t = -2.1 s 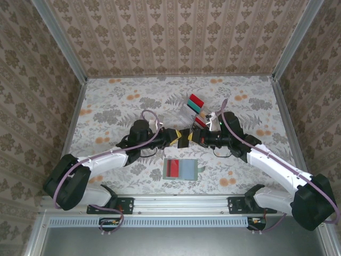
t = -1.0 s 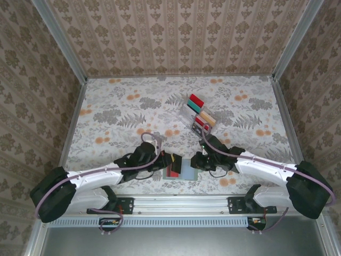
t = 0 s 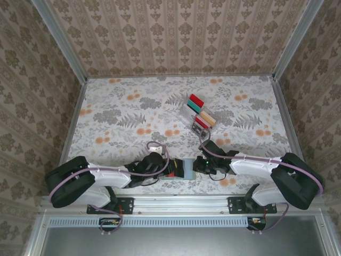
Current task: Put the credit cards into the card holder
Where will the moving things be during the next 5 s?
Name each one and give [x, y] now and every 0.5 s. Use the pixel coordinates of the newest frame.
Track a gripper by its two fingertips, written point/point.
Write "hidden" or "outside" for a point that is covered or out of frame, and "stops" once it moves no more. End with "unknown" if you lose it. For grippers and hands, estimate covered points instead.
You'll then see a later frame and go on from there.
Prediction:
robot's left gripper: [175, 164]/[175, 164] [174, 163]/[174, 163] [175, 163]/[175, 163] [176, 163]/[176, 163] [177, 163]/[179, 163] [178, 164]/[181, 163] [174, 164]/[183, 163] [176, 165]/[183, 163] [177, 165]/[183, 164] [164, 158]/[173, 156] [155, 164]/[165, 161]

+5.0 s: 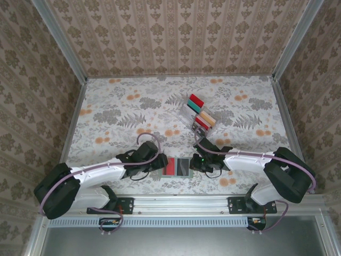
green card holder: [176, 167] [176, 167] [179, 167] [182, 167] [185, 166] stops
robot's left gripper: [155, 164]/[165, 161] [158, 165]/[167, 162] [163, 161]/[170, 158] [179, 160]/[186, 158] [182, 162]/[189, 160] [183, 162]/[188, 160] [183, 162]/[187, 161] [180, 160]/[186, 158] [173, 166]/[180, 165] [175, 166]/[181, 165] [176, 166]/[182, 165]
robot's right gripper: [192, 166]/[194, 167] [192, 166]/[194, 167] [192, 166]/[194, 167] [193, 166]/[196, 166] [203, 158]/[207, 160] [197, 158]/[198, 159] [192, 161]/[193, 161] [190, 162]/[191, 162] [190, 162]/[191, 162] [190, 162]/[192, 162] [200, 158]/[206, 160]

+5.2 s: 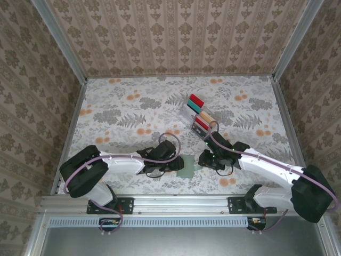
robot's right gripper: [201, 163]/[206, 164] [200, 164]/[204, 165] [201, 164]/[206, 166] [203, 166]/[204, 166] [197, 163]/[197, 163] [191, 164]/[191, 164] [189, 165]/[190, 165] [188, 165]/[189, 165] stops

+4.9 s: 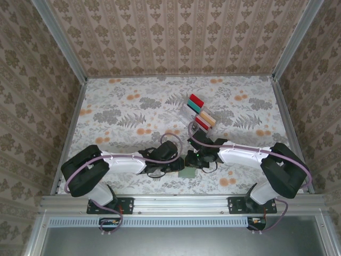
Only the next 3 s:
robot's left gripper: [178, 166]/[183, 166] [178, 166]/[182, 165] [178, 166]/[182, 165] [157, 147]/[167, 146] [92, 140]/[111, 132] [92, 136]/[111, 132] [99, 127]/[118, 125]
robot's right gripper: [187, 165]/[190, 165] [188, 161]/[189, 161] [189, 163]/[191, 164] [224, 131]/[241, 134] [236, 129]/[252, 131] [229, 123]/[246, 123] [232, 117]/[250, 118]

